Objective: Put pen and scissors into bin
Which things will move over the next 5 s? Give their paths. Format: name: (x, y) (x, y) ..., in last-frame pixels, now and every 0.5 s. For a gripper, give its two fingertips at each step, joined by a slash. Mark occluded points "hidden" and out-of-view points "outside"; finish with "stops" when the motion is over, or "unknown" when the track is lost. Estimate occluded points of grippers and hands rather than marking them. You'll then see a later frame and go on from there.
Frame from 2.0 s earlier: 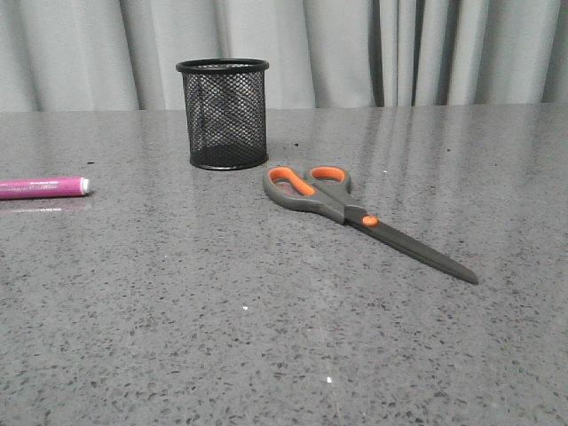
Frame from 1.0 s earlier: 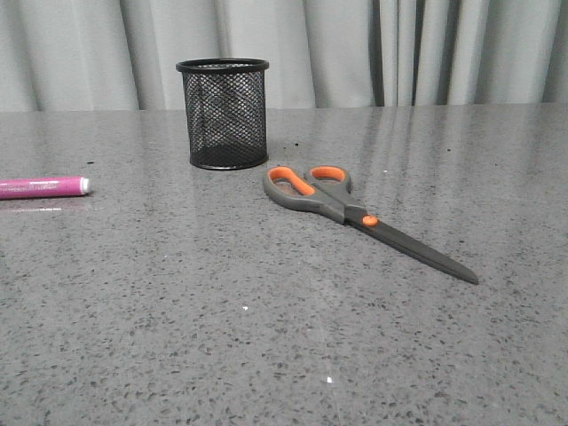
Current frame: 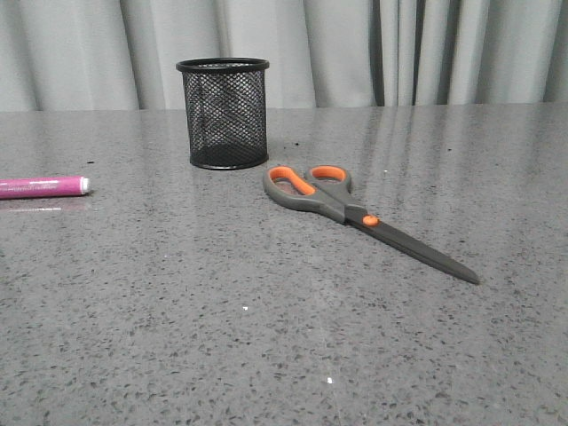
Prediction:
pink pen: (41, 187) (41, 187) (41, 187) (41, 187) (41, 187) (41, 187) (41, 187) (48, 154) hidden hidden hidden
robot's left gripper: outside outside outside outside (42, 139)/(30, 169) (84, 193)/(67, 215) (94, 226)/(78, 248) (139, 166)/(139, 171) outside (263, 2)/outside outside

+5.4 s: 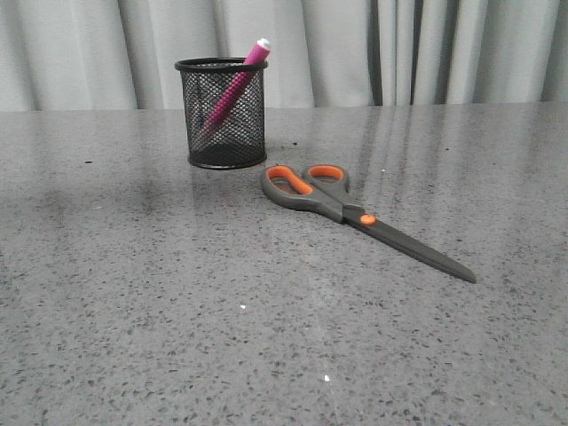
pink pen: (234, 91) (234, 91) (234, 91) (234, 91) (234, 91) (234, 91) (234, 91) (235, 91) (238, 91) (250, 90) (265, 89)
grey and orange scissors: (358, 215) (358, 215) (358, 215) (357, 211) (356, 209) hidden hidden (207, 24) (206, 44) (215, 61) (229, 67)
black mesh pen cup: (225, 114) (225, 114) (225, 114) (225, 114) (225, 114) (225, 114) (225, 114) (226, 113) (229, 112) (240, 111) (255, 110)
robot's right gripper: outside (328, 24)/(376, 29) (328, 212)/(381, 200) (329, 219)/(370, 205) (370, 181)/(393, 172) outside outside outside (181, 42)/(201, 40) (181, 44)/(218, 44) outside

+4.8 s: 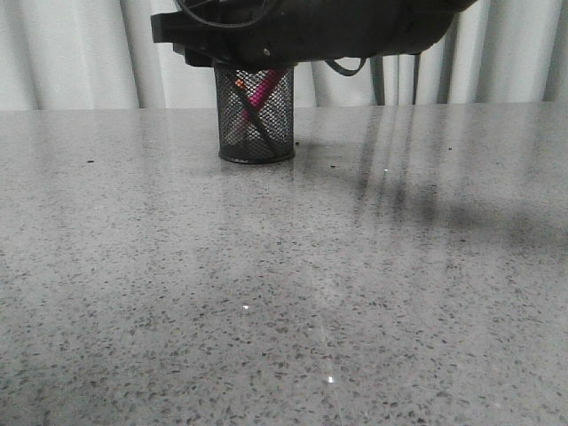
robot's right gripper: (176, 40)/(222, 39) outside outside outside stops

